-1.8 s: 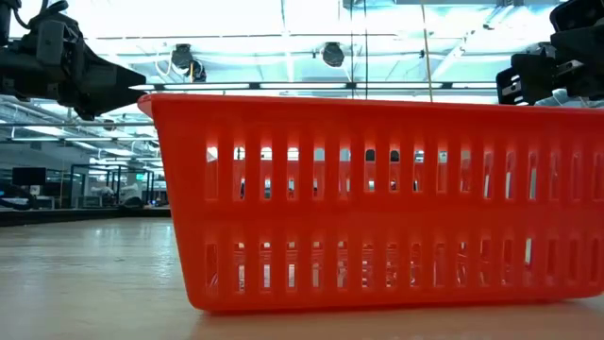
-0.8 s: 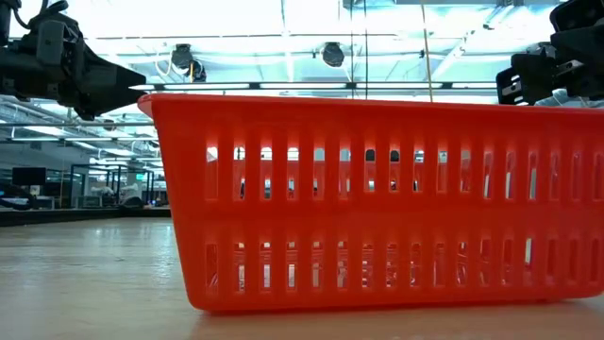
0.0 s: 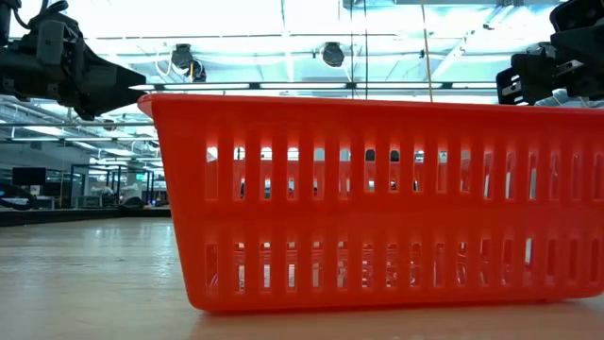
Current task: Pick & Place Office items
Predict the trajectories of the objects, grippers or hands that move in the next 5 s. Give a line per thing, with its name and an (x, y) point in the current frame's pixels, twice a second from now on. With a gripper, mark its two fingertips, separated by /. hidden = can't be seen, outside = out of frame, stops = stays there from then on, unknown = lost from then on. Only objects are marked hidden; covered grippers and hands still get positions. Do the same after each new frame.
robot's right gripper: (552, 65)/(516, 82) (552, 65)/(516, 82) (552, 65)/(516, 82) (552, 65)/(516, 82) (552, 65)/(516, 82) (534, 41)/(503, 59) outside/(506, 6) (479, 44)/(463, 61) (442, 145)/(429, 155) (420, 217)/(406, 209) (409, 221)/(416, 211)

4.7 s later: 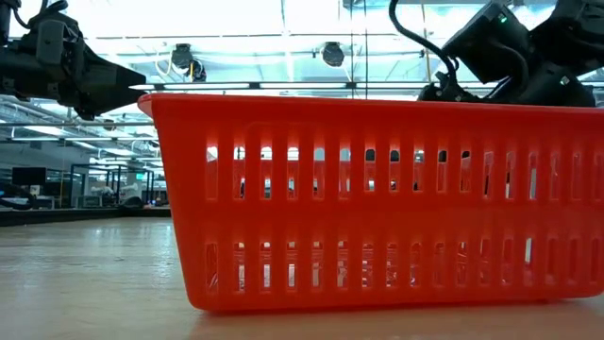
robot's left gripper: (150, 94)/(148, 79) (150, 94)/(148, 79) (150, 94)/(148, 80) (150, 94)/(148, 80) (150, 94)/(148, 80) (150, 94)/(148, 80) (150, 94)/(148, 80) (150, 94)/(148, 80) (150, 93)/(148, 78) (150, 72)/(146, 49) (178, 88)/(176, 61)
robot's right gripper: (411, 224)/(407, 215) (409, 208)/(414, 199) (401, 192)/(397, 189) (425, 222)/(408, 216) (437, 220)/(427, 227) (434, 225)/(423, 222) (440, 230)/(431, 226) (431, 214)/(429, 213) (395, 124)/(393, 126) (370, 89)/(369, 92) (354, 55)/(352, 59)

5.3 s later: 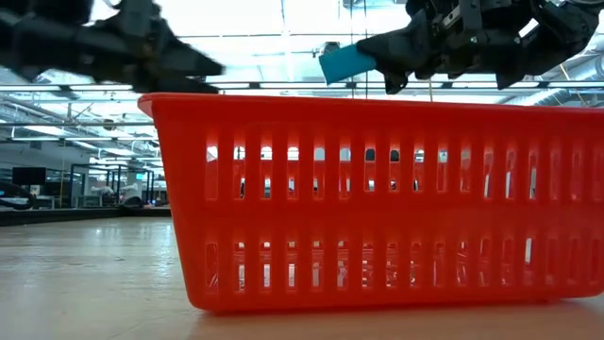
teal sticky note pad: (350, 61) (354, 50) (360, 24) (357, 18) (336, 16) (295, 47) hidden hidden hidden hidden hidden
robot's left gripper: (226, 88)/(229, 68) (326, 44)/(335, 18) (331, 53)/(342, 26) (337, 35)/(341, 23) outside (293, 79)/(296, 77) (299, 163)/(302, 162) (297, 181)/(302, 180) (294, 176)/(308, 171) (279, 96)/(293, 85) (278, 53)/(289, 36)
robot's right gripper: (354, 46)/(351, 50) (357, 38)/(354, 43) (365, 7)/(360, 14) (364, 3)/(360, 10) (369, 4)/(359, 19) (361, 99)/(358, 106) (382, 163)/(384, 163) (382, 163)/(384, 163) (382, 163)/(384, 163) (375, 154)/(375, 156) (377, 217)/(368, 212)

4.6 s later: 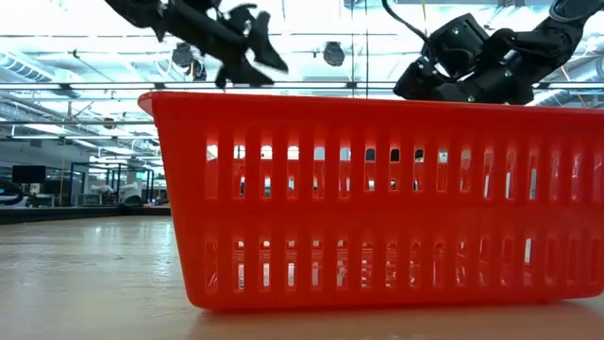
robot's left gripper: (275, 80)/(288, 67) (279, 55)/(290, 39) (280, 59)/(291, 41) (280, 59)/(291, 41) (280, 59)/(291, 41) (281, 59)/(292, 39) (300, 68)/(312, 46) (324, 89)/(338, 66) (314, 56)/(326, 34) (316, 45)/(326, 24) (321, 32)/(329, 10)
robot's right gripper: (376, 159)/(374, 162) (378, 222)/(368, 214) (406, 170)/(388, 178) (403, 227)/(384, 218) (419, 237)/(404, 230) (403, 178)/(397, 172) (378, 134)/(378, 126) (368, 110)/(369, 102) (365, 112)/(366, 115) (396, 31)/(381, 51) outside

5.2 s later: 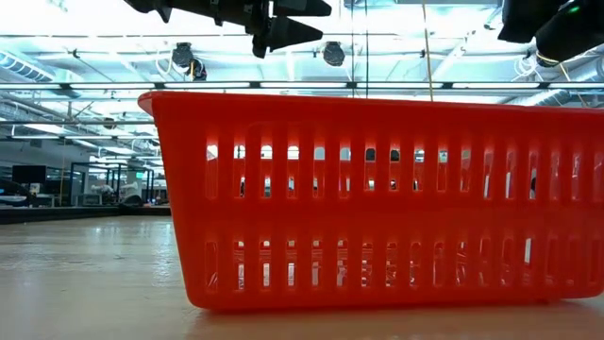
small dark blue box: hidden hidden (362, 62) (361, 67) (363, 72) (363, 73) (327, 55) (308, 93) hidden hidden hidden
robot's left gripper: (321, 33)/(329, 10) (320, 36)/(328, 11) (322, 48)/(333, 11) (343, 83)/(357, 46) (347, 79)/(358, 47) (352, 65)/(355, 57) (314, 42)/(317, 36) (305, 85)/(308, 82) (302, 150)/(305, 147) (300, 163)/(303, 160) (298, 164)/(308, 156)
robot's right gripper: outside outside (365, 69)/(361, 73) (365, 74)/(366, 68) (367, 80)/(369, 74) (367, 80)/(369, 74) (376, 73)/(380, 74) (422, 78)/(414, 89) (440, 50)/(428, 63) (439, 56)/(428, 68) (433, 66)/(424, 77)

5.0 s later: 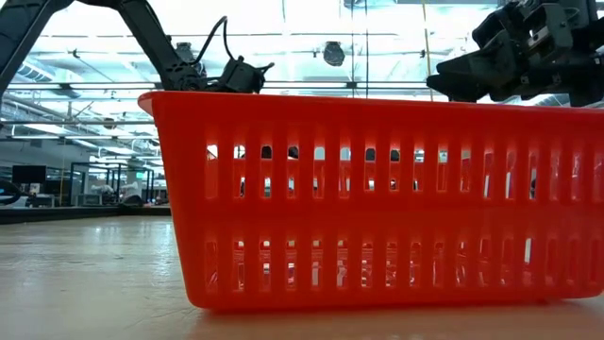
robot's left gripper: (298, 164)/(308, 156) (292, 90)/(300, 74) outside (228, 3)/outside (229, 19)/(230, 8) (229, 20)/(230, 9) (235, 30)/(237, 18) (244, 40)/(247, 29) (246, 34)/(249, 22) stops
robot's right gripper: (433, 66)/(424, 77) (433, 66)/(424, 77) (407, 122)/(406, 128) (368, 199)/(372, 198) (346, 204)/(354, 202) (339, 196)/(352, 195) (347, 221)/(357, 216) (351, 192)/(365, 190) (333, 209)/(347, 207) (368, 223)/(379, 217) (423, 193)/(433, 191)

